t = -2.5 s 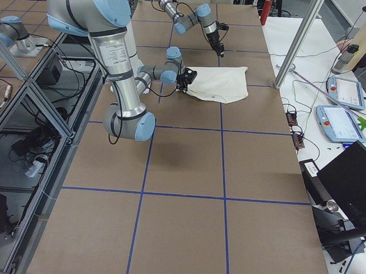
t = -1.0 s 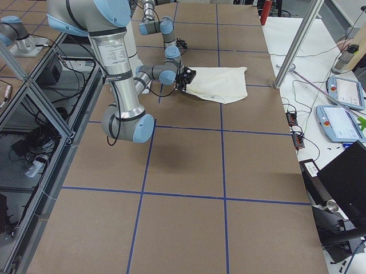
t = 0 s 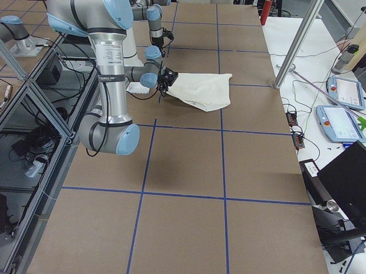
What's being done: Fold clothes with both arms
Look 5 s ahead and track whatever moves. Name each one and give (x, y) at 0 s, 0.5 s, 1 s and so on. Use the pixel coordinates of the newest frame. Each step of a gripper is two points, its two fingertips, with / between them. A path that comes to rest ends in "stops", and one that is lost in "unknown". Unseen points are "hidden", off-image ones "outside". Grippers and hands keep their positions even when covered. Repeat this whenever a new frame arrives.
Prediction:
cream cloth: (201, 90) (201, 90) (201, 90) (201, 90) (201, 89) (200, 89) (204, 90) (210, 91) (216, 93) stops
robot's left gripper: (162, 62)/(162, 63) (160, 70)/(162, 71) (162, 70)/(163, 72) (162, 72)/(164, 74) (162, 73)/(163, 75) (162, 74)/(162, 74) (170, 61)/(170, 61) (203, 58)/(203, 58) (226, 66)/(226, 66) (229, 60)/(234, 62) (215, 65)/(217, 66)
robot's right gripper: (167, 90)/(167, 90) (167, 91)/(167, 91) (167, 90)/(167, 91) (167, 90)/(167, 90) (167, 90)/(167, 90) (167, 90)/(167, 90) (174, 86)/(173, 86) (206, 86)/(206, 87) (230, 98)/(229, 98) (242, 92)/(240, 99) (240, 86)/(236, 97)

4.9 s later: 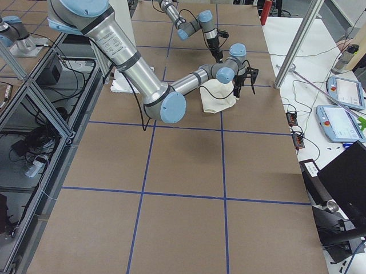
robot's left gripper: (217, 62)/(221, 64) (208, 72)/(208, 72) (213, 71)/(213, 71) (215, 72)/(215, 72) (203, 76)/(203, 76) (193, 76)/(193, 76) (200, 69)/(200, 69) (204, 74)/(204, 74) (201, 68)/(201, 68) (206, 48)/(206, 48) (214, 18)/(213, 19)
robot's right gripper: (241, 87)/(237, 97) (234, 90)/(232, 94) (230, 91)/(230, 91) (229, 91)/(229, 91) (229, 91)/(229, 91) (229, 91)/(229, 91) (230, 90)/(230, 90) (231, 92)/(231, 92) (231, 100)/(231, 100) (233, 127)/(233, 127) (233, 156)/(234, 165)

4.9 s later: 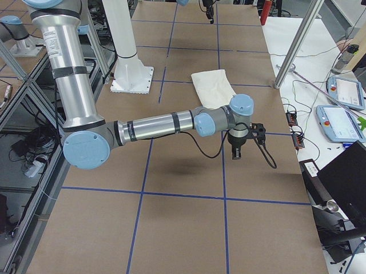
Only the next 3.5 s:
robot's left gripper: (212, 23)/(212, 24) outside/(215, 4) outside/(211, 2) outside/(211, 3) outside/(210, 2) outside stops
robot's right gripper: (234, 153)/(234, 158) (224, 168)/(227, 187) (220, 169)/(222, 189) (217, 165)/(218, 185) (215, 166)/(215, 185) (211, 167)/(211, 186) stops

